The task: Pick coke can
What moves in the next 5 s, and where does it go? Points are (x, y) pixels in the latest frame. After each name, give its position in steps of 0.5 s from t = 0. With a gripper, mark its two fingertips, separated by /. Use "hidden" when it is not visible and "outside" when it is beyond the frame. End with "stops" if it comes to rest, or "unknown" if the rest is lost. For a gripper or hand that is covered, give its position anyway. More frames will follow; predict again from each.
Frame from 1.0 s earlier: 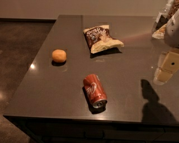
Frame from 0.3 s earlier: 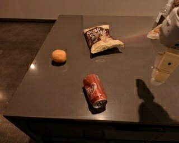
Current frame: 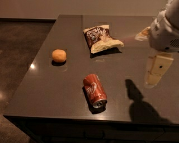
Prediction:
red coke can: (95, 91) (95, 91) (95, 91) (95, 91) (95, 91) (95, 91) (95, 91) (95, 91) (97, 91) (97, 88) (96, 79)
robot gripper: (136, 39)/(148, 87) (113, 44)/(136, 92) (92, 52)/(126, 96) (81, 61)/(124, 97) (75, 68)/(123, 94) (75, 77)/(126, 94) (76, 86)/(127, 96) (77, 91)/(122, 96) (84, 94)/(111, 97) (87, 91)/(108, 95) (86, 80)/(106, 88)

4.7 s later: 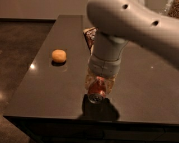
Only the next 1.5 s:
red coke can: (98, 87) (95, 76) (95, 65) (95, 58)
robot gripper: (87, 89)/(108, 94) (85, 75)/(104, 85) (84, 60)/(103, 75) (84, 51)/(102, 68)

